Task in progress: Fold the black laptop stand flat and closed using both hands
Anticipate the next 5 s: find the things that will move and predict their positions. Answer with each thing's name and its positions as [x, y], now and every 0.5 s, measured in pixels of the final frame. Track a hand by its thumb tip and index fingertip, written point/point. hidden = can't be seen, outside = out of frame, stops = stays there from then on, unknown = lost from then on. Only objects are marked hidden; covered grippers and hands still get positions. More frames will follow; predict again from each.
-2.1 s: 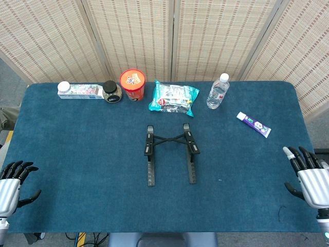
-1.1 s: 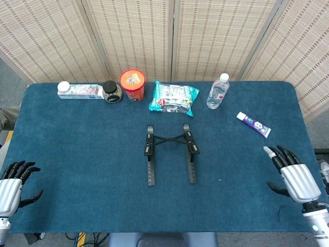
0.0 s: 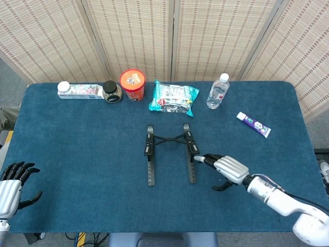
black folding laptop stand: [171, 152] [171, 150] [170, 145] [170, 141] stops
left robot hand: [42, 191]/[40, 171] [41, 192]/[38, 171] [38, 194]/[36, 173] [36, 195]/[34, 174] [38, 194]/[35, 173] [40, 195]/[38, 174] [39, 194]/[37, 173] [36, 195]/[34, 174] [34, 196]/[31, 175] stops
right robot hand: [212, 188]/[194, 157] [194, 172]/[178, 142] [187, 155]/[175, 122] [187, 144]/[178, 110] [194, 144]/[186, 111] [217, 144]/[210, 112] [215, 139]/[211, 107] [201, 133]/[198, 103] [193, 128]/[190, 100] [191, 125]/[189, 98] [190, 123]/[188, 97]

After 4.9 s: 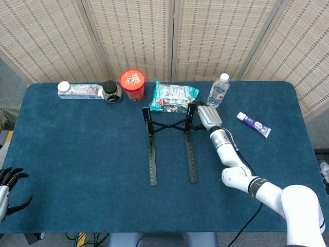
left robot hand: [32, 197]/[29, 176] [32, 197]/[29, 176] [31, 197]/[28, 176] [32, 196]/[29, 176] [35, 195]/[32, 175] [35, 196]/[32, 175] [32, 198]/[30, 177] [30, 199]/[27, 179] [27, 200]/[24, 180] stops
right robot hand: [190, 123]/[188, 97] [191, 122]/[190, 96] [192, 123]/[191, 97] [199, 132]/[195, 104] [209, 149]/[200, 118] [182, 164]/[167, 134] [150, 165]/[134, 138] [140, 158]/[127, 132] [137, 152]/[128, 126] [137, 149]/[129, 123] [141, 151]/[131, 122]

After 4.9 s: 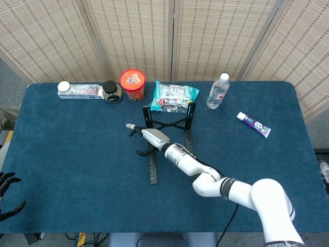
black folding laptop stand: [170, 138] [170, 138] [170, 138] [170, 138] [170, 146] [171, 153] [171, 153] [171, 153] [171, 153] [168, 153] [155, 153]
left robot hand: [25, 201]/[21, 180] [28, 199]/[25, 179] [31, 199]/[28, 178] [31, 199]/[28, 178] [32, 198]/[29, 177] [36, 195]/[34, 174] [60, 178]/[64, 157] [78, 162]/[83, 142] [73, 164]/[77, 144] [67, 167]/[71, 147] [64, 166]/[67, 146]
right robot hand: [136, 152]/[126, 125] [161, 147]/[149, 108] [186, 130]/[181, 90] [189, 127]/[188, 87] [189, 144]/[184, 104] [202, 154]/[193, 113] [211, 159]/[197, 122] [213, 165]/[191, 138] [203, 157]/[180, 135] [188, 155]/[168, 133] [175, 156]/[156, 135]

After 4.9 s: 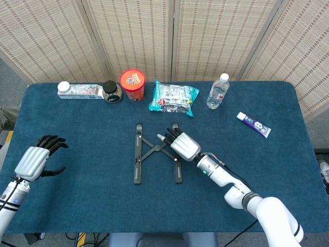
black folding laptop stand: [157, 153] [148, 152] stops
left robot hand: [65, 167]/[68, 147] [61, 165]/[64, 145] [72, 152]/[77, 133] [102, 149]/[109, 128] [114, 151]/[123, 129] [122, 152]/[131, 129] [123, 152]/[132, 129] stops
right robot hand: [177, 156]/[158, 135] [167, 157]/[148, 135] [177, 163]/[153, 143] [181, 171]/[158, 156] [173, 174]/[151, 158] [168, 175]/[148, 159] [168, 175]/[148, 159] [167, 174]/[147, 157] [167, 176]/[143, 156] [166, 177]/[141, 156] [164, 177]/[139, 156]

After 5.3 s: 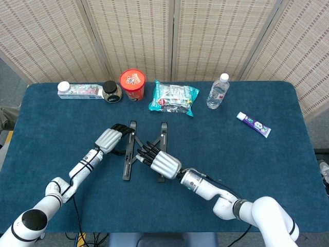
black folding laptop stand: [146, 151] [145, 152] [144, 153] [143, 153] [143, 153] [143, 153] [143, 153] [141, 153] stops
left robot hand: [126, 151]/[135, 131] [128, 153]/[136, 132] [127, 155]/[137, 133] [117, 153]/[125, 130] [98, 150]/[102, 125] [85, 149]/[86, 123] [79, 148]/[79, 122] [77, 148]/[76, 122] stops
right robot hand: [162, 177]/[136, 156] [159, 176]/[132, 156] [156, 176]/[129, 157] [156, 176]/[130, 160] [156, 177]/[130, 166] [155, 176]/[131, 167] [154, 175]/[127, 168] [152, 174]/[123, 166] [149, 172]/[120, 165] [146, 172]/[117, 164] [145, 170]/[121, 163]

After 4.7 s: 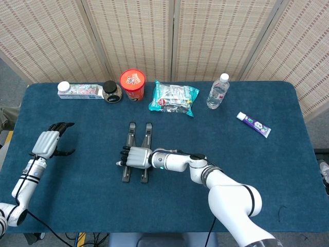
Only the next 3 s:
black folding laptop stand: [138, 152] [140, 152] [144, 152] stops
left robot hand: [75, 150]/[75, 123] [77, 150]/[77, 124] [77, 150]/[77, 124] [78, 150]/[78, 124] [74, 153]/[74, 126] [65, 163]/[64, 135] [48, 182]/[43, 154]
right robot hand: [145, 171]/[116, 164] [145, 169]/[124, 163] [147, 169]/[129, 163] [145, 167]/[116, 158] [166, 158]/[137, 138] [226, 159]/[212, 126] [274, 182]/[272, 144]

